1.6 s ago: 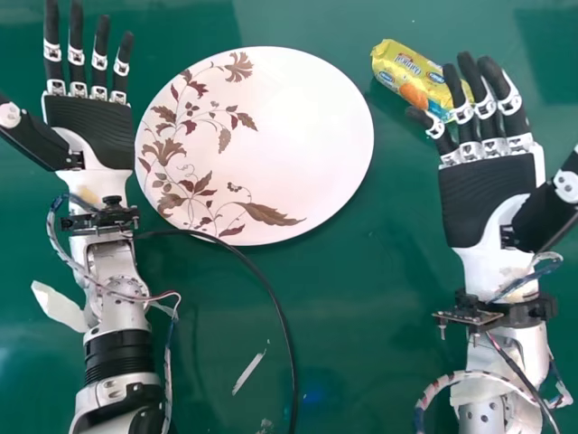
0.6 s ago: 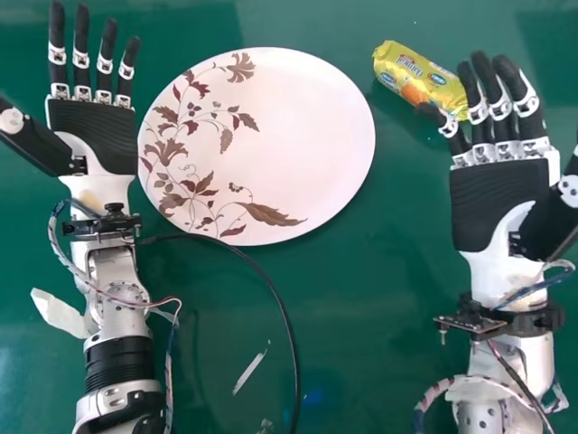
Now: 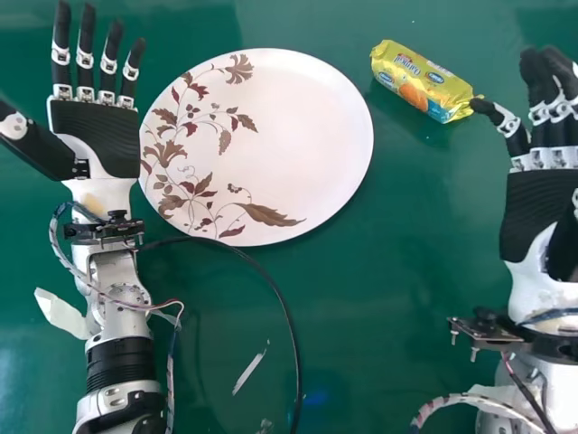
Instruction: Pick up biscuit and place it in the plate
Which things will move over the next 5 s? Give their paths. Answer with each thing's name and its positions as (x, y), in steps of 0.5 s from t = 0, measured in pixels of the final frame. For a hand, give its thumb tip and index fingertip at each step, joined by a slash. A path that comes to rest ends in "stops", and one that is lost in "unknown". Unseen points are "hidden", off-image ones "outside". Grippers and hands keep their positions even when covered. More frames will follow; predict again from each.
left robot hand: (0, 80)/(63, 3) (0, 81)/(69, 6) (0, 82)/(75, 10) (0, 83)/(79, 11) (0, 84)/(81, 10) (0, 85)/(79, 11) (0, 78)/(80, 11) (0, 76)/(85, 13) (0, 71)/(92, 14) (0, 70)/(96, 13) (2, 68)/(97, 12)
right robot hand: (576, 131)/(548, 50) (545, 98)/(539, 31) (512, 66)/(529, 11) (469, 56)/(508, 0) (411, 82)/(467, 0) (373, 100)/(432, 0) (368, 102)/(424, 0) (371, 115)/(421, 4) (366, 128)/(404, 25) (371, 122)/(406, 32) (379, 115)/(412, 31)

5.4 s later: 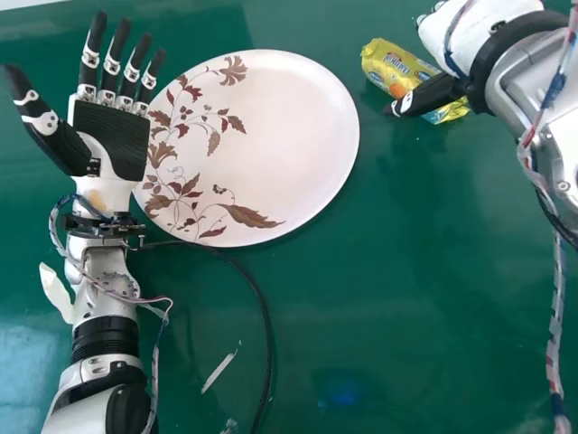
yellow biscuit packet: (411, 80) (411, 80) (397, 84) (400, 82) (402, 85) (404, 91) (408, 85) (416, 76) (428, 66) (418, 56) (391, 47)
left robot hand: (8, 65)/(101, 13) (12, 64)/(103, 14) (9, 63)/(101, 13) (6, 59)/(99, 12) (2, 58)/(95, 14) (0, 57)/(95, 12) (0, 56)/(96, 13) (0, 56)/(86, 15) (0, 55)/(77, 14) (2, 54)/(77, 13) (6, 52)/(82, 13)
right robot hand: (384, 110)/(418, 30) (376, 125)/(406, 50) (362, 125)/(386, 56) (365, 116)/(390, 57) (372, 93)/(394, 59) (371, 95)/(394, 61) (373, 87)/(397, 50) (379, 77)/(405, 38) (387, 65)/(417, 23) (373, 53)/(406, 13) (345, 44)/(379, 7)

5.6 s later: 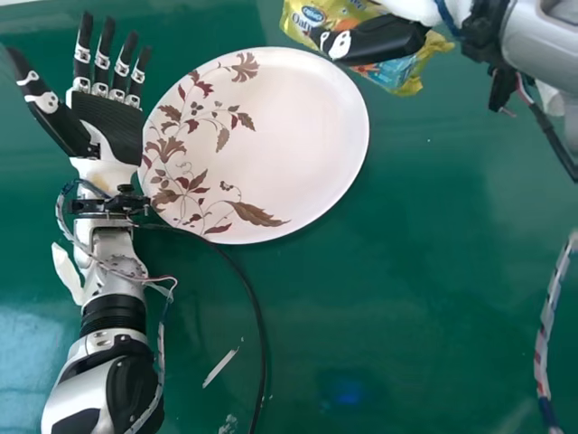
yellow biscuit packet: (359, 37) (318, 52) (284, 87) (281, 125) (293, 143) (294, 147) (294, 140) (294, 140) (294, 149) (294, 153) (293, 154)
left robot hand: (11, 49)/(88, 13) (17, 48)/(92, 12) (20, 46)/(95, 11) (25, 44)/(104, 10) (28, 41)/(111, 10) (32, 40)/(115, 12) (30, 41)/(115, 11) (38, 40)/(126, 8) (49, 39)/(143, 3) (61, 39)/(157, 3) (75, 40)/(170, 8)
right robot hand: (312, 33)/(348, 0) (272, 54)/(298, 7) (241, 94)/(258, 42) (240, 133)/(255, 85) (254, 150)/(268, 106) (258, 156)/(269, 113) (260, 150)/(269, 107) (267, 156)/(273, 107) (272, 163)/(266, 95) (269, 160)/(261, 79) (262, 153)/(262, 69)

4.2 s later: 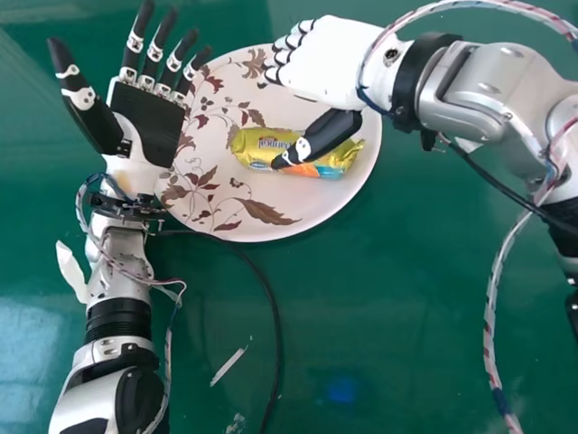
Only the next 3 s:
left robot hand: (52, 39)/(149, 0) (66, 40)/(162, 5) (80, 40)/(175, 10) (94, 41)/(189, 15) (109, 45)/(207, 22) (105, 45)/(199, 24) (55, 47)/(140, 15)
right robot hand: (273, 165)/(260, 85) (266, 157)/(261, 75) (259, 150)/(263, 65) (252, 149)/(262, 60) (251, 159)/(263, 61) (277, 155)/(284, 59) (348, 117)/(341, 27)

